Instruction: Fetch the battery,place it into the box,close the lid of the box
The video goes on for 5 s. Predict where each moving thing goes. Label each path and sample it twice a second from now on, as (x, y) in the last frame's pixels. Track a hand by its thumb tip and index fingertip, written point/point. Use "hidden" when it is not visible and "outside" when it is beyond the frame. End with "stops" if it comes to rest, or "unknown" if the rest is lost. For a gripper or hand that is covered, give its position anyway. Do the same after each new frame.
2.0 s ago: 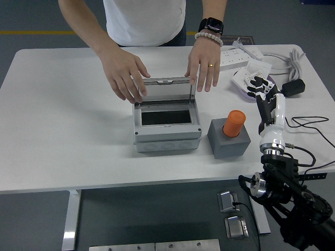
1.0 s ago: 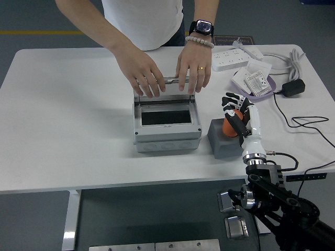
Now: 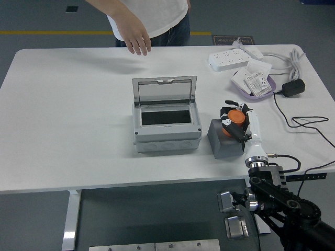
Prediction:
orange cylindrical battery: (234, 123) (235, 123) (234, 122) (233, 115) (227, 105) (210, 103) (192, 101) (173, 103) (166, 105) (167, 109) (163, 116)
five-fingered robot hand: (222, 121)/(226, 102) (225, 116)/(225, 106) (223, 115)/(224, 104) (221, 107)/(221, 94) (211, 100)/(209, 87) (194, 104)/(191, 92) (177, 106)/(173, 94) (160, 110)/(155, 98) (153, 112)/(148, 100) (154, 115)/(149, 105) (146, 111)/(147, 99)
human hand on the right: outside outside outside outside outside outside outside (192, 8)/(195, 16) (193, 16)/(196, 25) (188, 21)/(191, 28) (187, 22)/(191, 29)

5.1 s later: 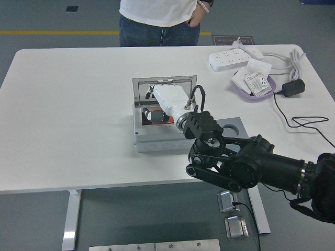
transparent box lid: (164, 89) (164, 89) (164, 89) (164, 89) (165, 93) (166, 103) (169, 115) (171, 113) stops
five-fingered robot hand: (144, 110)/(147, 97) (142, 106)/(145, 89) (145, 77)/(152, 66) (152, 77)/(159, 67) (153, 92)/(157, 80) (153, 102)/(157, 92) (159, 107)/(162, 96) (181, 83)/(186, 74) (226, 58)/(232, 52) (264, 63)/(267, 57) (263, 86)/(259, 70)
human hand on the left: outside outside outside (173, 61)/(170, 75) (172, 77)/(167, 94) (172, 79)/(166, 93) (172, 84)/(167, 97) (173, 86)/(172, 101) (169, 97)/(169, 119) (151, 111)/(161, 120) (155, 114)/(162, 127)
human hand on the right: (187, 22)/(191, 29) (188, 23)/(192, 30) (190, 22)/(193, 29) (192, 17)/(194, 23) (194, 14)/(195, 20) (196, 13)/(197, 19) (199, 11)/(200, 17) (203, 10)/(204, 16) (198, 7)/(199, 13) outside outside

